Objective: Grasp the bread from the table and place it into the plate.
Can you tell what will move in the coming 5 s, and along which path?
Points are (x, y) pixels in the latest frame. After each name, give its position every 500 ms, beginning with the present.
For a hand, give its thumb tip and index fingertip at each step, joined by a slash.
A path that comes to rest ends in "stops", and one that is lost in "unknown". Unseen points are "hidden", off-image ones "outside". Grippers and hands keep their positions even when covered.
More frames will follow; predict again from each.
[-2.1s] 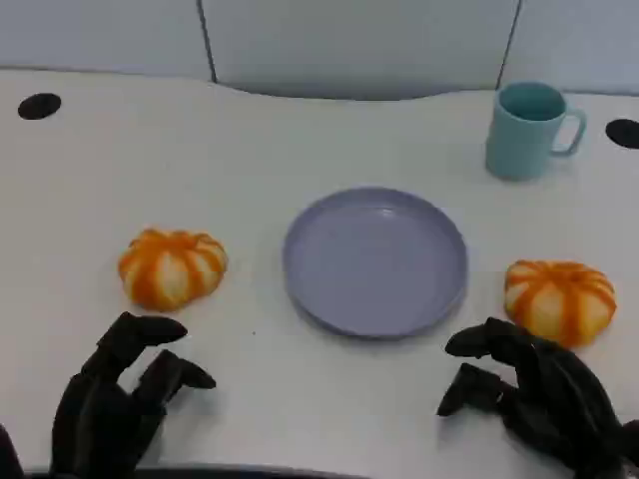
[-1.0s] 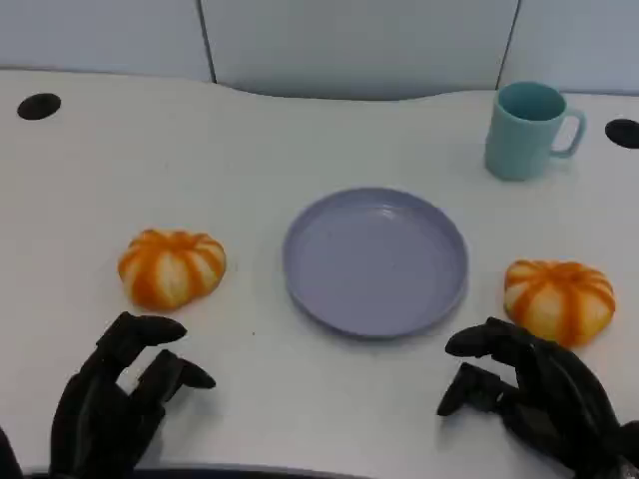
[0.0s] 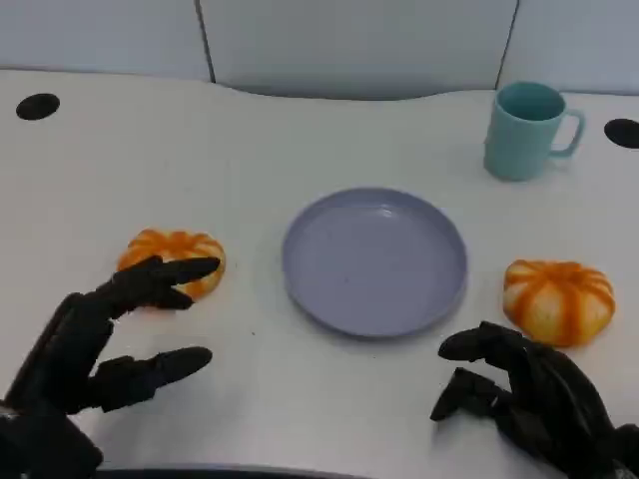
orange-striped bread roll: (172, 268) (172, 268) (172, 268) (172, 268) (172, 268) (172, 268) (172, 268) (172, 283) (179, 275) (189, 245) (200, 215)
left robot hand: (211, 354)/(219, 262) (197, 341)/(214, 222) (186, 321)/(208, 199) (180, 306)/(198, 212) (181, 303)/(195, 234) (182, 302)/(194, 238) (182, 307)/(194, 245) (181, 312)/(191, 256) (185, 299)/(194, 247) (194, 273)/(202, 223) (203, 248)/(211, 199)
right robot hand: (431, 419)/(438, 352) (428, 419)/(435, 352) (426, 422)/(433, 355) (428, 428)/(434, 360) (430, 433)/(436, 365) (432, 437)/(439, 369) (434, 439)/(442, 371) (440, 443)/(449, 374) (441, 444)/(450, 375) (438, 442)/(447, 374) (435, 440)/(444, 373)

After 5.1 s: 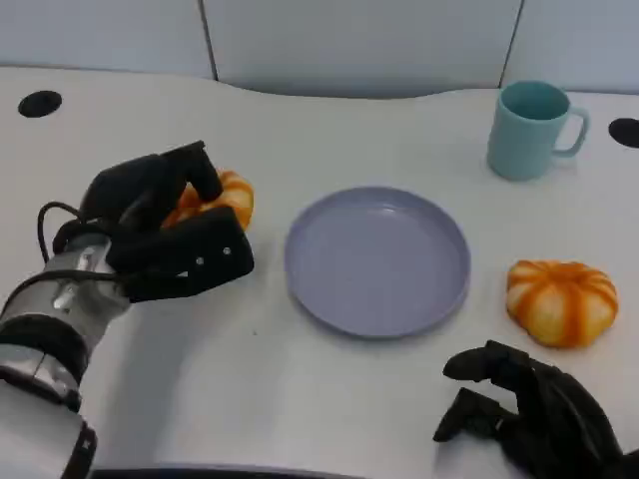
orange-striped bread roll: (202, 210) (286, 193) (352, 214) (375, 248) (387, 283) stops
left robot hand: (205, 242)/(213, 195) (283, 226)/(296, 180) (342, 246)/(362, 201) (354, 267)/(384, 221) (351, 274)/(392, 221) (348, 266)/(395, 210) (306, 263)/(340, 192) (263, 260)/(286, 173) (236, 257)/(253, 164) (234, 256)/(255, 169) (228, 404)/(197, 343)
right robot hand: (434, 439)/(443, 372) (425, 434)/(437, 367) (417, 431)/(431, 365) (413, 430)/(429, 365) (412, 432)/(429, 368) (410, 431)/(428, 367) (414, 429)/(429, 363) (417, 426)/(429, 360) (419, 425)/(429, 357) (418, 424)/(428, 356) (423, 428)/(431, 358)

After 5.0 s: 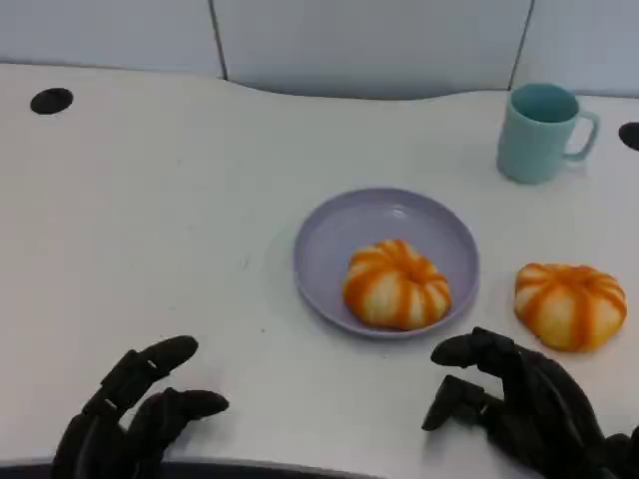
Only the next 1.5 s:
left robot hand: (228, 404)/(197, 343) (224, 384)/(191, 325) stops

